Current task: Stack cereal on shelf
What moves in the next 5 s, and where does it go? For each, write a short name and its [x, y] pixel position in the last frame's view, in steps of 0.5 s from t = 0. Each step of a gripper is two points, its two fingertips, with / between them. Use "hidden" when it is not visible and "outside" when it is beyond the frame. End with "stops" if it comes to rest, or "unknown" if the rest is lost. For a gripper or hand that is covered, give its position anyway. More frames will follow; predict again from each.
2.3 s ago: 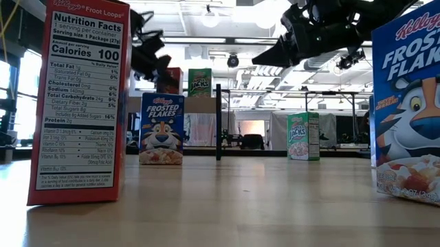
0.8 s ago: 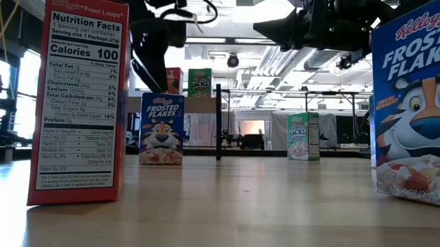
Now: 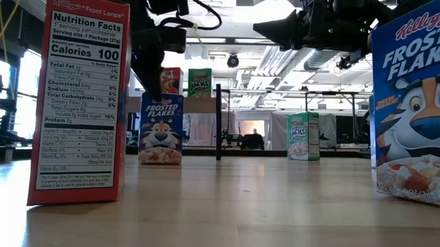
blue Frosted Flakes box: [160, 128] [142, 88] [133, 71] [133, 78] [132, 84] [131, 89] [131, 89] [131, 89] [133, 88] [134, 88] [136, 88]
robot's left gripper: [159, 97]/[158, 94] [136, 53]/[132, 49] [130, 48]/[128, 48] [132, 61]/[130, 62] [130, 63]/[128, 65] [129, 51]/[128, 54] [123, 45]/[124, 46] [118, 59]/[119, 59] [122, 66]/[123, 66] [125, 58]/[126, 59] [140, 71]/[140, 71]

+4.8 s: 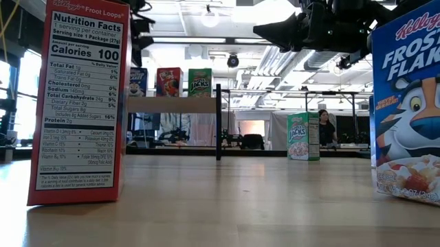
green Apple Jacks box: [303, 136] [303, 136] [303, 136] [303, 136] [303, 136] [303, 136] [303, 136] [300, 136] [282, 103] [247, 43] [199, 38]
robot's left gripper: [137, 63]/[138, 63] [144, 71]/[144, 71] [145, 57]/[145, 58] [149, 24]/[150, 23] [150, 33]/[150, 32] [150, 44]/[150, 44] [150, 44]/[150, 43] [139, 49]/[140, 49] [135, 47]/[135, 47] stops
robot's right gripper: [254, 29]/[254, 29] [254, 29]/[254, 29] [254, 29]/[254, 29] [252, 45]/[252, 45] [284, 78]/[291, 80] [298, 102]/[310, 103] [297, 120]/[310, 120] [297, 125]/[305, 126] [284, 99]/[291, 101] [251, 24]/[256, 29] [202, 34]/[206, 38]

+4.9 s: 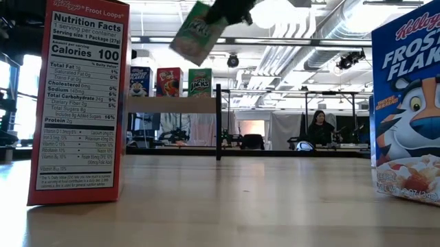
green Apple Jacks box: [199, 34] [199, 56] [197, 75] [196, 75] [196, 75] [196, 75] [196, 78] [197, 80] [197, 80] [199, 81] [203, 82]
robot's left gripper: [135, 48]/[135, 47] [135, 48]/[135, 48] [135, 49]/[135, 48] [135, 49]/[135, 48] [135, 50]/[135, 49] [135, 49]/[135, 48] [136, 50]/[135, 49] [145, 57]/[145, 56] [168, 63]/[168, 63] [188, 65]/[188, 65] [181, 56]/[182, 56]
robot's right gripper: [206, 25]/[210, 31] [204, 47]/[208, 50] [207, 59]/[214, 62] [208, 48]/[216, 49] [214, 64]/[216, 64] [192, 72]/[193, 72] [201, 80]/[202, 80] [199, 83]/[200, 83] [198, 76]/[199, 77] [213, 57]/[213, 57] [217, 71]/[217, 71]

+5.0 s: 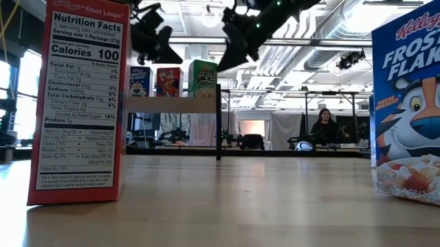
red Froot Loops box: [82, 102] [82, 102] [82, 102] [82, 102] [82, 102] [82, 102] [82, 102] [82, 102] [82, 102] [82, 102] [91, 101]
robot's left gripper: [181, 56]/[182, 56] [194, 63]/[194, 63] [192, 72]/[193, 72] [184, 70]/[185, 70] [191, 74]/[192, 73] [188, 75]/[189, 75] [190, 73]/[190, 73] [189, 70]/[189, 70] [181, 43]/[181, 42] [157, 26]/[145, 15] [136, 26]/outside
robot's right gripper: [217, 71]/[217, 71] [224, 77]/[225, 78] [218, 85]/[219, 85] [221, 82]/[222, 82] [214, 84]/[215, 85] [213, 84]/[214, 84] [212, 79]/[213, 79] [213, 76]/[214, 76] [225, 70]/[226, 70] [266, 41]/[266, 41] [269, 41]/[269, 41]

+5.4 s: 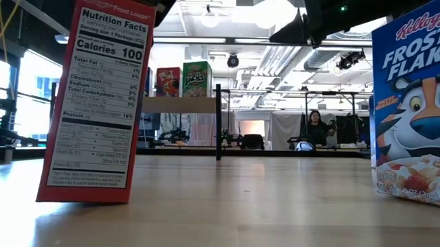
red Froot Loops box: [98, 101] [87, 101] [90, 101] [115, 97] [136, 61] [148, 61] [158, 72] [161, 76] [162, 79] [163, 82] [165, 83]
robot's left gripper: [144, 36]/[75, 17] [149, 16]/outside [143, 21]/[72, 1] [145, 53]/[76, 48] [139, 36]/[108, 28] [151, 31]/[145, 27] [151, 52]/[150, 51] [158, 64]/[156, 64] [158, 58]/[156, 59] [142, 54]/[144, 55] [154, 60]/[155, 60]
robot's right gripper: [269, 39]/[269, 39] [269, 38]/[269, 38] [269, 37]/[269, 37] [268, 36]/[268, 36] [268, 35]/[268, 35] [268, 40]/[268, 40] [271, 48]/[271, 48] [270, 43]/[270, 43] [269, 41]/[269, 41] stops

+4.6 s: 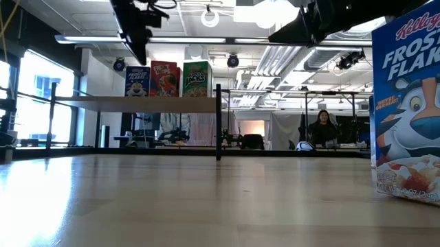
blue Frosted Flakes box: [398, 132] [398, 132] [398, 132] [398, 132] [398, 132] [398, 132] [382, 127] [355, 119] [328, 112] [219, 101] [164, 114]
robot's left gripper: [142, 60]/[143, 61] [154, 60]/[155, 60] [163, 30]/[164, 30] [164, 37]/[165, 37] [167, 29]/[168, 28] [167, 29]/[168, 28] [167, 30]/[167, 29] [166, 32]/[167, 31] [164, 38]/[165, 37] [151, 50]/[150, 49] [136, 49]/[127, 40]
robot's right gripper: [268, 38]/[268, 38] [268, 39]/[268, 39] [271, 43]/[271, 43] [311, 39]/[315, 46] [394, 74]/[410, 76] [405, 93]/[431, 90] [399, 104]/[423, 101] [379, 97]/[396, 94] [319, 83]/[329, 83] [214, 56]/[218, 62] [165, 81]/[169, 86]

